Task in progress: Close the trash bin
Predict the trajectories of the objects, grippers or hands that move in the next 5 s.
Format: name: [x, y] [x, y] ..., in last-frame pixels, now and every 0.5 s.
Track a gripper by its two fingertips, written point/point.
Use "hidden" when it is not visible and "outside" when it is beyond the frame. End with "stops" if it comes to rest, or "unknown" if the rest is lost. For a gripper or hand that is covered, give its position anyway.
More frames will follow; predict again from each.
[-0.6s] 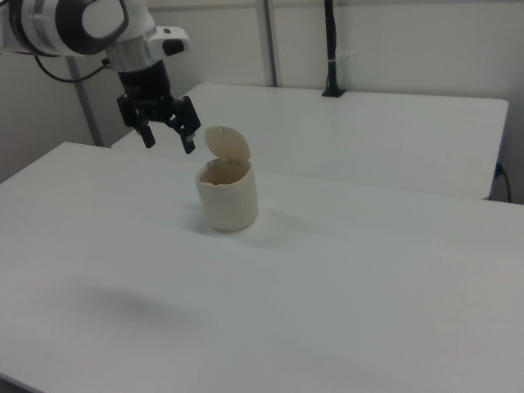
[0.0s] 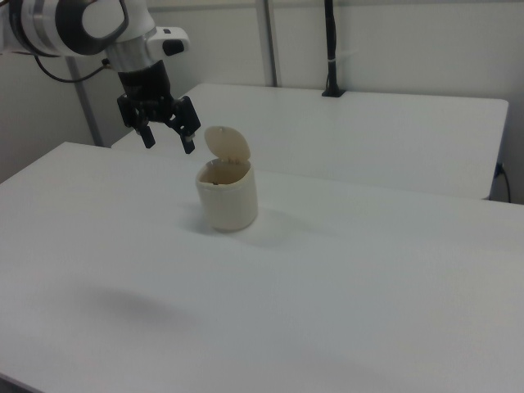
cream trash bin lid: [228, 144] [228, 144] [228, 144] [228, 144] [228, 144] [227, 145] [226, 147] [225, 157] [224, 165] [224, 170] [224, 171]
gripper: [191, 151]/[154, 146] [195, 147]/[160, 142] [216, 117]/[201, 102] [233, 105]/[233, 105] [224, 122]/[224, 122] [226, 123]/[226, 122] [228, 128]/[228, 127] [224, 155]/[224, 154] [219, 170]/[219, 170] [218, 179]/[218, 179] [213, 155]/[213, 154]

